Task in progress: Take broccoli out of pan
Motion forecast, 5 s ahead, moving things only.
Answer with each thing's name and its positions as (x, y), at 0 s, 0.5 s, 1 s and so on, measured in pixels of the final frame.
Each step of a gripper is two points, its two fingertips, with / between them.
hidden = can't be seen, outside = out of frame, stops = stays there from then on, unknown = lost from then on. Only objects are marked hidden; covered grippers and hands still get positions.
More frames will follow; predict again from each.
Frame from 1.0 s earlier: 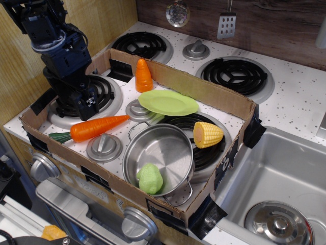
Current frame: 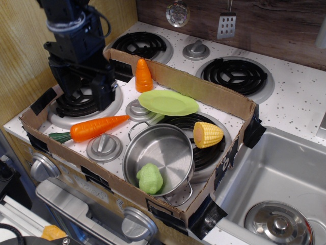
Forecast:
green toy broccoli: (150, 178) (150, 178) (150, 178) (150, 178) (150, 178) (147, 180) (153, 185) (145, 148) (111, 100) (106, 84) (101, 69)
black robot gripper: (70, 96)/(103, 110) (94, 120)/(134, 126) (115, 144)/(157, 150) (122, 154)/(159, 167) (129, 164)/(161, 184) (131, 174)/(162, 192) (138, 185)/(167, 197) (129, 150)/(161, 159) (99, 101)/(125, 112) (98, 84)/(117, 96) (97, 67)/(108, 80)

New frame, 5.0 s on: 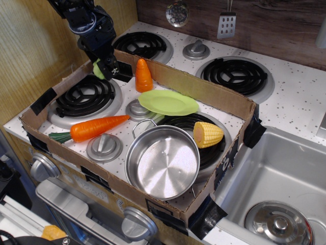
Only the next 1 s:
green toy broccoli: (101, 69) (109, 63) (109, 64)
black robot gripper: (97, 67)/(108, 80) (106, 61)/(116, 72) (103, 57)/(113, 69)

